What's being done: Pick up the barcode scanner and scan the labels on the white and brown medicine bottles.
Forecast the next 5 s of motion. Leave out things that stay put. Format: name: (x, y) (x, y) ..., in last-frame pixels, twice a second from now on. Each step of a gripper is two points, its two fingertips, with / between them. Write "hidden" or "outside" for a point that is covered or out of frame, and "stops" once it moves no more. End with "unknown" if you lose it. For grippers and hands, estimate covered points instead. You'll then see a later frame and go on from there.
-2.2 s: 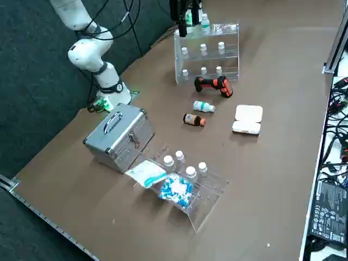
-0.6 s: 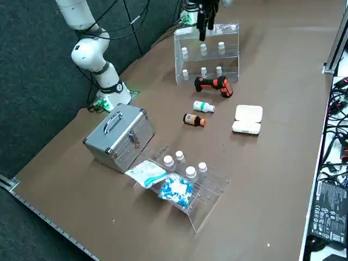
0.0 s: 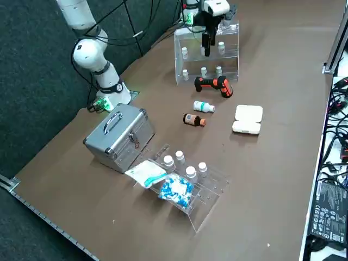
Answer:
black and orange barcode scanner: (215, 85) (215, 85) (215, 85) (215, 85) (215, 85) (215, 85) (215, 85) (215, 86) (214, 86) (215, 84) (216, 74)
gripper: (207, 57)/(212, 47) (205, 69)/(211, 59) (203, 80)/(209, 70) (208, 87)/(214, 76) (211, 87)/(218, 77) (211, 88)/(217, 78) (210, 89)/(217, 78) (209, 91)/(216, 81) (207, 92)/(213, 84) (207, 92)/(211, 87) (209, 81)/(213, 77)

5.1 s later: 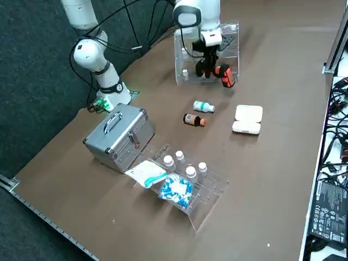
black and orange barcode scanner: (216, 73) (211, 72) (202, 76) (192, 80) (182, 84) (184, 86) (186, 88) stops
gripper: (208, 79)/(212, 74) (203, 76)/(207, 72) (193, 79)/(197, 75) (177, 87)/(182, 82) (174, 88)/(178, 83) (174, 89)/(178, 84) (178, 92)/(182, 86) (179, 93)/(182, 88) (176, 94)/(180, 89) stops

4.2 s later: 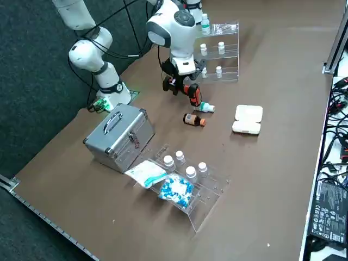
black and orange barcode scanner: (183, 90) (184, 90) (185, 90) (184, 91) (181, 94) (178, 97) (177, 100) (177, 103) (176, 104) (175, 105) (179, 101)
gripper: (176, 94)/(180, 89) (176, 94)/(180, 89) (176, 94)/(180, 89) (177, 92)/(182, 87) (172, 95)/(177, 89) (169, 99)/(174, 93) (169, 101)/(174, 95) (168, 106)/(172, 99) stops

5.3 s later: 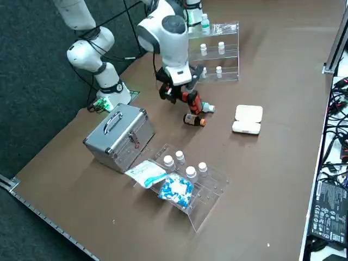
black and orange barcode scanner: (182, 97) (196, 88) (210, 78) (215, 77) (216, 80) (216, 82) (215, 84) (214, 85) (213, 86) stops
gripper: (174, 102)/(178, 95) (189, 87)/(193, 81) (201, 81)/(205, 76) (210, 81)/(213, 76) (209, 83)/(212, 78) (209, 87)/(211, 82) (207, 89)/(210, 84) (206, 89)/(209, 85) (206, 90)/(210, 86) (205, 91)/(213, 81) (212, 83)/(221, 73)

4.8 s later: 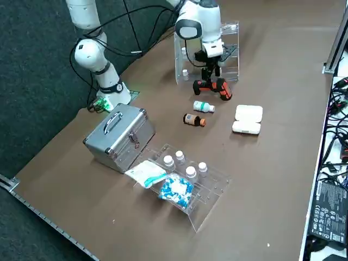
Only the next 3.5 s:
gripper: (209, 87)/(218, 77) (216, 73)/(226, 62) (220, 63)/(230, 52) (217, 62)/(225, 50) (219, 47)/(227, 35) (220, 39)/(228, 27) (219, 24)/(227, 11) (214, 22)/(223, 11)

